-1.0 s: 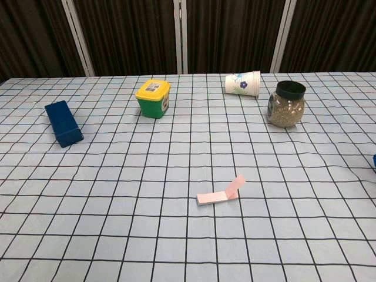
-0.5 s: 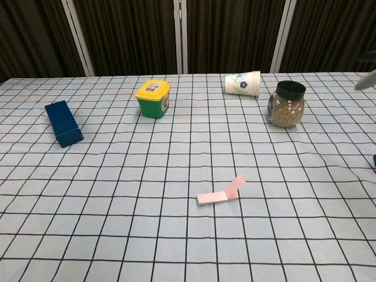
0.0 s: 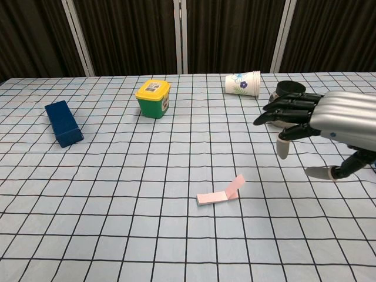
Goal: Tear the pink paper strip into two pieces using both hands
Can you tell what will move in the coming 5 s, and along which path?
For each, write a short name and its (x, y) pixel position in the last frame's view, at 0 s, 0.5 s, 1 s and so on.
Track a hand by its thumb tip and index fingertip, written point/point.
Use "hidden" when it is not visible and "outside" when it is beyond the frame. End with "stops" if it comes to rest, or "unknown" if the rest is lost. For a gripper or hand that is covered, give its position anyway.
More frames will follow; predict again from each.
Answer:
pink paper strip: (234, 187) (234, 187) (233, 187) (233, 187) (234, 186) (233, 186) (235, 188) (235, 173) (228, 133) (215, 82) (204, 66)
pink and blue sticky note pad: (217, 198) (217, 198) (217, 198) (217, 198) (217, 198) (217, 198) (220, 198) (222, 189) (221, 154) (215, 110) (202, 96)
right robot hand: (305, 171)/(283, 159) (278, 182)/(258, 174) (261, 183)/(242, 176) (253, 178)/(235, 172) (250, 179)/(233, 174) (250, 185)/(234, 180) (244, 184)/(239, 184) (236, 166)/(234, 167) (229, 123)/(226, 124) (212, 69)/(208, 71) (200, 52)/(197, 53)

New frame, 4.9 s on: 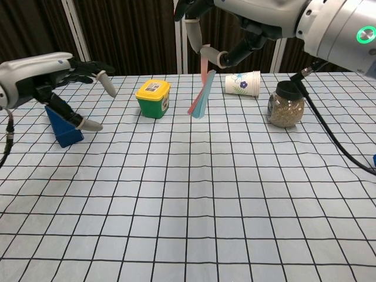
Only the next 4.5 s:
pink paper strip: (204, 65) (202, 70) (199, 68) (197, 67) (198, 66) (201, 63) (229, 58) (256, 72) (239, 147) (223, 171)
pink and blue sticky note pad: (202, 95) (200, 98) (198, 98) (195, 96) (192, 95) (192, 92) (171, 100) (136, 116) (112, 158) (112, 158)
left robot hand: (102, 127)/(115, 96) (155, 116)/(161, 88) (181, 117)/(182, 94) (193, 115)/(190, 96) (190, 105)/(188, 96) (190, 105)/(187, 96) (170, 112)/(166, 102) (132, 122)/(132, 107) (82, 136)/(92, 78) (9, 97)/(17, 24)
right robot hand: (201, 51)/(198, 52) (199, 55)/(196, 57) (195, 53)/(192, 55) (193, 51)/(190, 54) (197, 50)/(194, 52) (201, 49)/(198, 51) (224, 37)/(220, 39) (263, 54)/(254, 48) (304, 123)/(260, 56) (372, 108)/(330, 25)

